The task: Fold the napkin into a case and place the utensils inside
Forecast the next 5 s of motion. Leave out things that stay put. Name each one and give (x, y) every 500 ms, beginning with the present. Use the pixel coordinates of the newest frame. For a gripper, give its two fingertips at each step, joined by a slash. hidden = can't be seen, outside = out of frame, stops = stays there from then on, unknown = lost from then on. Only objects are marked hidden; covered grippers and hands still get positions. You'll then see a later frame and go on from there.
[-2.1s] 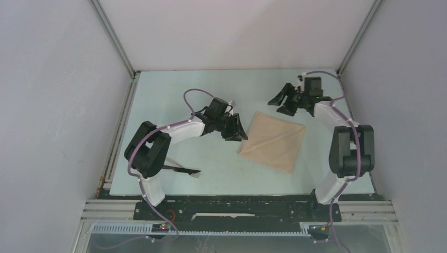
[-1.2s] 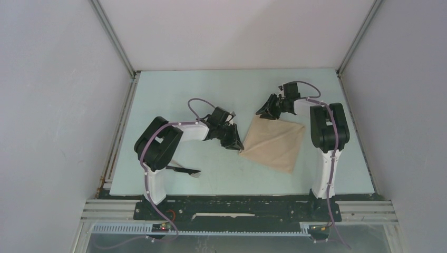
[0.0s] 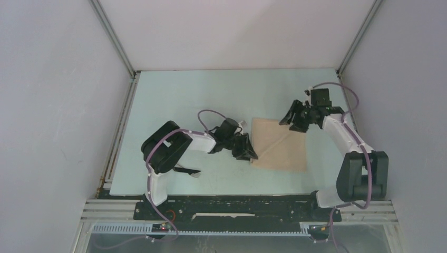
robot's left gripper: (254, 160)/(258, 158) (235, 172)/(242, 168) (224, 157)/(231, 153) (224, 158)/(231, 154) (224, 159)/(231, 154) (223, 157)/(230, 153) (223, 151)/(230, 144) (228, 147)/(233, 139) (242, 147)/(248, 138) (246, 141)/(251, 135) (250, 137)/(252, 134)
robot's right gripper: (279, 123)/(288, 128) (272, 145)/(284, 146) (261, 171)/(270, 167) (264, 172)/(270, 169) (265, 174)/(270, 172) (266, 174)/(269, 173) (267, 171)/(267, 171) (260, 168)/(260, 168) stops

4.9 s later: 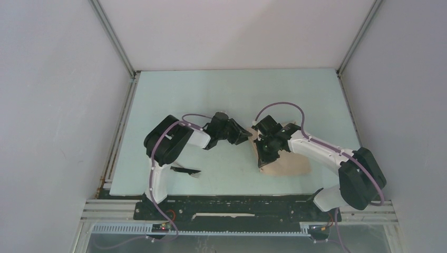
beige cloth napkin: (280, 150) (277, 150) (213, 136) (212, 139) (229, 140) (236, 139) (239, 141) stops
robot's left gripper: (249, 138)/(252, 135) (248, 134)/(248, 134) (207, 108)/(207, 108) (227, 111)/(227, 111) (258, 120)/(258, 120) (264, 115)/(273, 113) (250, 139)/(261, 140) (252, 165)/(257, 167) (254, 166)/(258, 168) (257, 168)/(257, 168) (257, 169)/(258, 169)
robot's right gripper: (260, 165)/(260, 165) (257, 165)/(257, 165) (210, 156)/(210, 156) (228, 152)/(228, 152) (251, 159)/(251, 159) (259, 165)/(260, 167) (265, 166)/(269, 169) (264, 169)/(266, 170) (262, 170)/(264, 171) stops

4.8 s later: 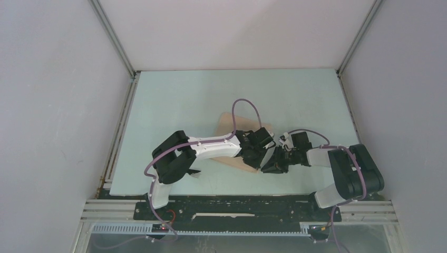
beige cloth napkin: (240, 142) (240, 143) (240, 143) (245, 144) (256, 145) (264, 145) stops
robot's left gripper: (258, 169)/(258, 169) (255, 164)/(262, 168) (233, 154)/(242, 157) (218, 149)/(226, 152) (216, 152)/(224, 154) (213, 150)/(221, 152) (232, 150)/(238, 149) (251, 151)/(257, 149) (245, 144)/(251, 142) (239, 140)/(245, 138) (234, 140)/(240, 137)
robot's right gripper: (261, 170)/(262, 171) (258, 167)/(262, 171) (256, 170)/(257, 170) (270, 167)/(270, 167) (295, 159)/(298, 160) (270, 141)/(286, 137) (270, 146)/(280, 148) (276, 153)/(283, 156) (270, 158)/(280, 161) (274, 142)/(281, 149) (283, 149)/(289, 158)

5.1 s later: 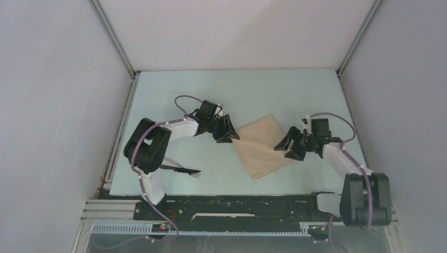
robot's left gripper: (233, 141)/(239, 138) (208, 132)/(216, 128) (204, 141)/(212, 137) (205, 141)/(212, 137) (206, 142)/(213, 138) (214, 147)/(221, 142) (222, 145)/(227, 140) (217, 147)/(222, 142) (216, 147)/(221, 142) (215, 148)/(220, 143) (220, 151)/(225, 145)
robot's right gripper: (275, 149)/(284, 155) (244, 172)/(256, 166) (248, 178)/(259, 171) (251, 177)/(258, 172) (254, 174)/(254, 174) (256, 168)/(256, 168) (251, 176)/(260, 171) (251, 173)/(256, 170) (250, 174)/(257, 169) (255, 170)/(255, 170) (255, 170)/(255, 170)

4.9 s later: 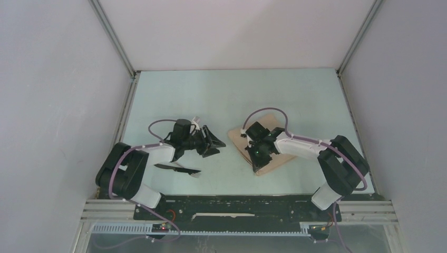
beige cloth napkin: (265, 143) (267, 143) (268, 143) (268, 143) (271, 142) (273, 141) stops
robot's left gripper: (220, 151)/(225, 145) (231, 151)/(237, 140) (233, 146)/(238, 137) (235, 140)/(236, 138) (242, 131)/(242, 131) (252, 126)/(252, 126) stops
robot's right gripper: (255, 170)/(255, 170) (257, 166)/(257, 166) (260, 166)/(260, 166) (261, 164)/(261, 164) (268, 162)/(268, 162) (275, 159)/(275, 159) (278, 157)/(278, 157) (281, 155)/(281, 155) (282, 147)/(292, 150) (281, 154)/(285, 156) (280, 154)/(283, 155)

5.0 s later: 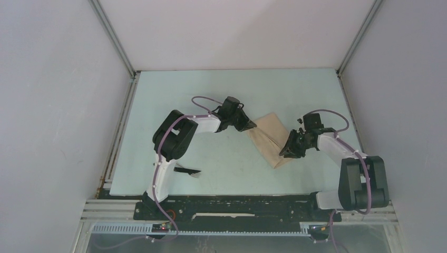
robot's left gripper: (256, 125)/(256, 125) (256, 125)/(256, 125) (256, 125)/(256, 125) (255, 127)/(260, 122) (256, 118)/(259, 116) (255, 119)/(256, 119) (256, 122)/(256, 122) stops
robot's right gripper: (280, 154)/(284, 156) (280, 155)/(283, 157) (283, 155)/(283, 155) (286, 154)/(286, 154) (286, 156)/(286, 156) (286, 156)/(286, 156) (284, 153)/(289, 155) (245, 128)/(252, 131) (241, 130)/(245, 133) (248, 143)/(253, 148) (257, 153)/(261, 159)

